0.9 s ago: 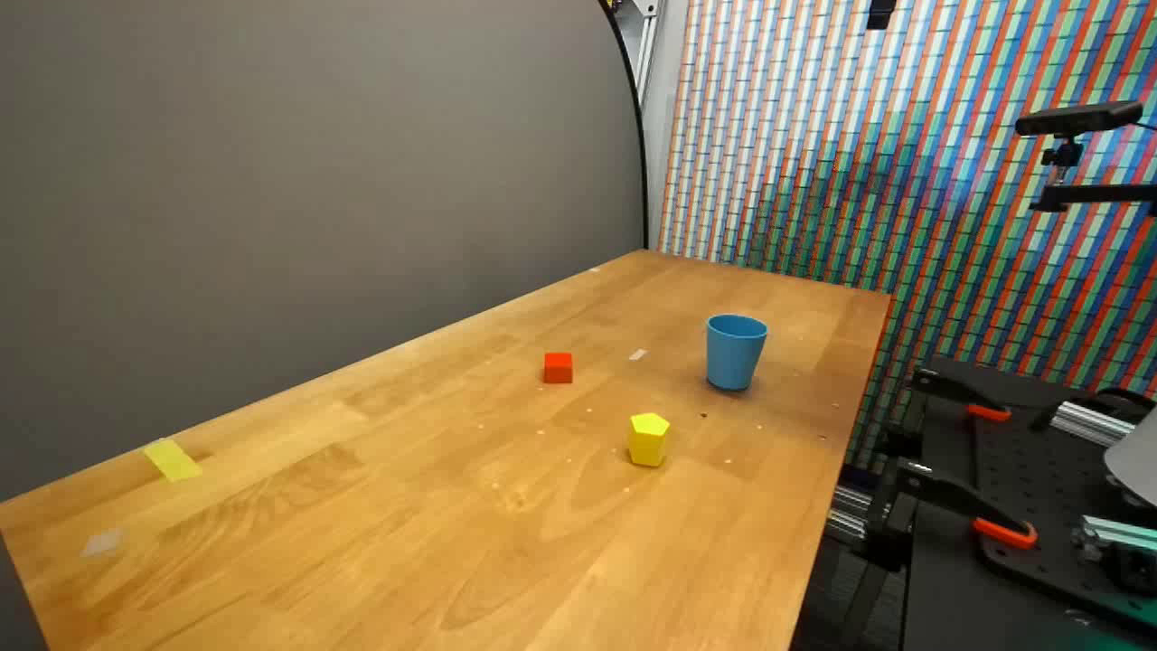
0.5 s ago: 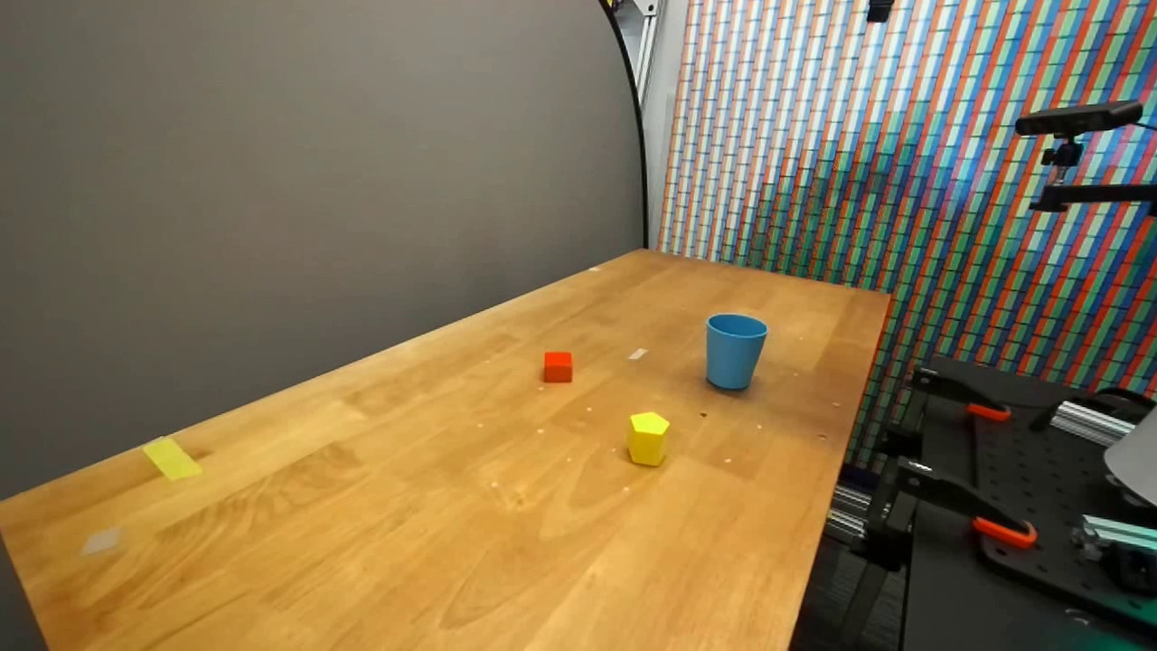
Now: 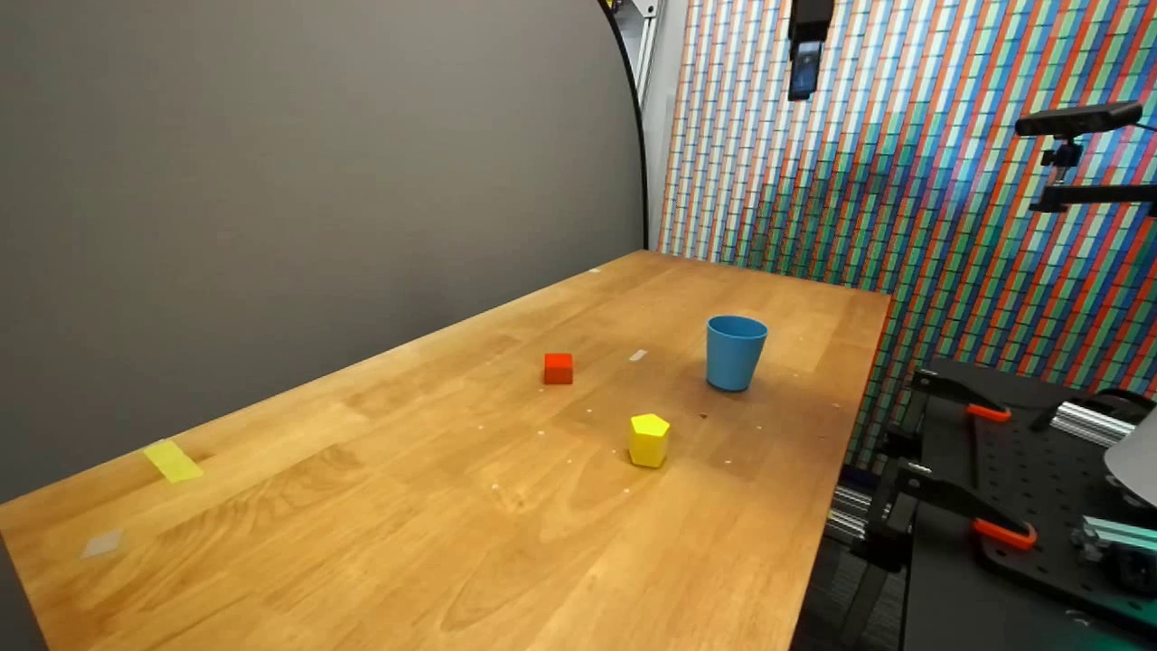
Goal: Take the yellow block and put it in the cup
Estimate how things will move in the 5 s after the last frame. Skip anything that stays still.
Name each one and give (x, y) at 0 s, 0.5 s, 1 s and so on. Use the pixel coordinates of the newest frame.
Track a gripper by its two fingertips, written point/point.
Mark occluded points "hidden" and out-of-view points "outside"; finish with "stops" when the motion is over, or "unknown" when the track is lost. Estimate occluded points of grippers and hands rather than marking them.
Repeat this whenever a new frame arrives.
yellow pentagonal block: (649, 439) (649, 439) (649, 439) (649, 439) (649, 439) (649, 440) (640, 412) (625, 315) (668, 301) (711, 286) (743, 283)
gripper: (797, 100)/(802, 95) (740, 263)/(763, 290) (677, 361)/(704, 407) (652, 381)/(676, 424) (646, 401)/(669, 443) (654, 429)/(669, 457) (647, 428)/(656, 447) (632, 293)/(630, 307) (718, 249)/(710, 260) (752, 258)/(742, 269) (759, 286)/(748, 296)

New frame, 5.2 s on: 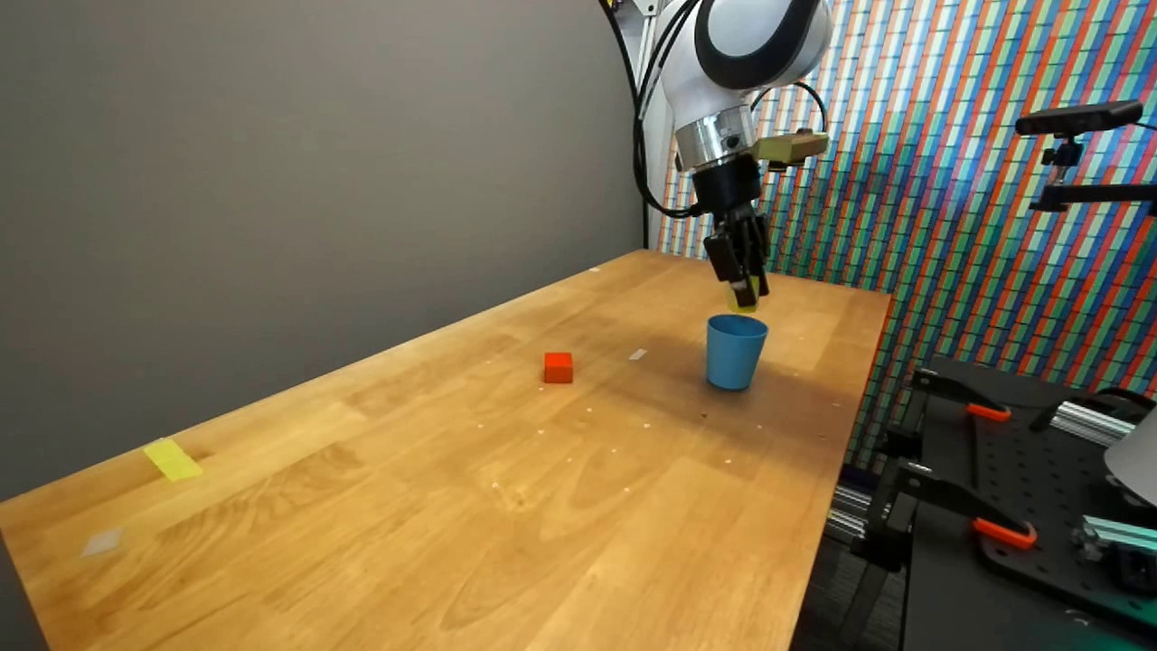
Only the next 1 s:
gripper: (760, 296)/(749, 305) (757, 298)/(742, 311) (748, 266)/(726, 281)

